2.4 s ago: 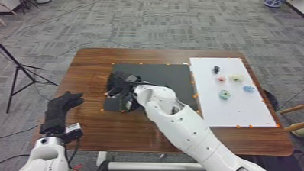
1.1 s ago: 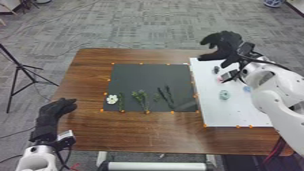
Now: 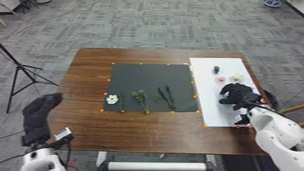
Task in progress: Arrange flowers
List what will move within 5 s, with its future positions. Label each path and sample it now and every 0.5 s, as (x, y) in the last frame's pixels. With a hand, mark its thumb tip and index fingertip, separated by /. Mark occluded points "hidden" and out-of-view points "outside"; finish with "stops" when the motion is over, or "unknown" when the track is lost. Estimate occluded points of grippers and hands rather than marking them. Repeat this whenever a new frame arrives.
pale teal flower: (225, 95) hidden hidden hidden hidden hidden (125, 89) stops
left robot hand: (61, 99)/(62, 94) (56, 101)/(56, 95) (62, 99)/(61, 93) (72, 99)/(72, 93) (77, 97)/(77, 91) (79, 95)/(78, 89) (75, 97)/(75, 91) (82, 104)/(82, 98) (81, 101)/(81, 95) (82, 104)/(82, 98) (82, 105)/(82, 99)
right robot hand: (219, 101)/(220, 94) (195, 95)/(197, 89) (144, 89)/(142, 83) (129, 78)/(126, 71) (125, 85)/(121, 79) (120, 94)/(117, 88) (121, 84)/(118, 76) (160, 59)/(160, 48) (223, 62)/(228, 53) (239, 79)/(244, 73) (238, 88)/(241, 83)

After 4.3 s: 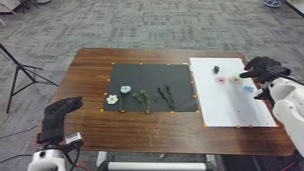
right robot hand: (239, 76)/(245, 69) (239, 84)/(242, 79) (233, 87)/(235, 82) (205, 63)/(206, 59) (221, 75)/(228, 66) (233, 89)/(239, 82) (234, 94)/(238, 88) (200, 85)/(202, 80) (151, 79)/(150, 74) (136, 87)/(133, 82) (138, 87)/(135, 81)

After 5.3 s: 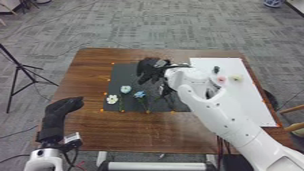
pink flower: (221, 79) (221, 79) (221, 79) hidden hidden hidden (154, 92) (153, 95) stops
right robot hand: (140, 83)/(138, 75) (194, 62)/(198, 49) (215, 81)/(221, 73) (214, 84)/(217, 79) (193, 86)/(195, 81) (172, 89)/(174, 83) (152, 91)/(152, 85) (164, 77)/(166, 68) (198, 73)/(204, 62) (228, 78)/(234, 68) (219, 78)/(220, 73)

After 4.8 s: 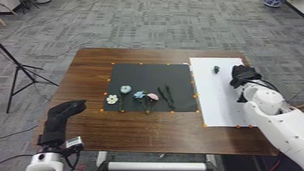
dark green flower: (216, 70) hidden hidden (216, 70) (216, 70) (216, 70) hidden hidden hidden hidden (183, 101)
right robot hand: (230, 83)/(233, 77) (201, 71)/(202, 66) (181, 78)/(181, 73) (168, 83)/(168, 77) (184, 73)/(186, 66) (199, 64)/(205, 54) (203, 65)/(208, 58) (205, 69)/(208, 65) (196, 80)/(198, 75) (185, 92)/(187, 87) (179, 93)/(184, 86)

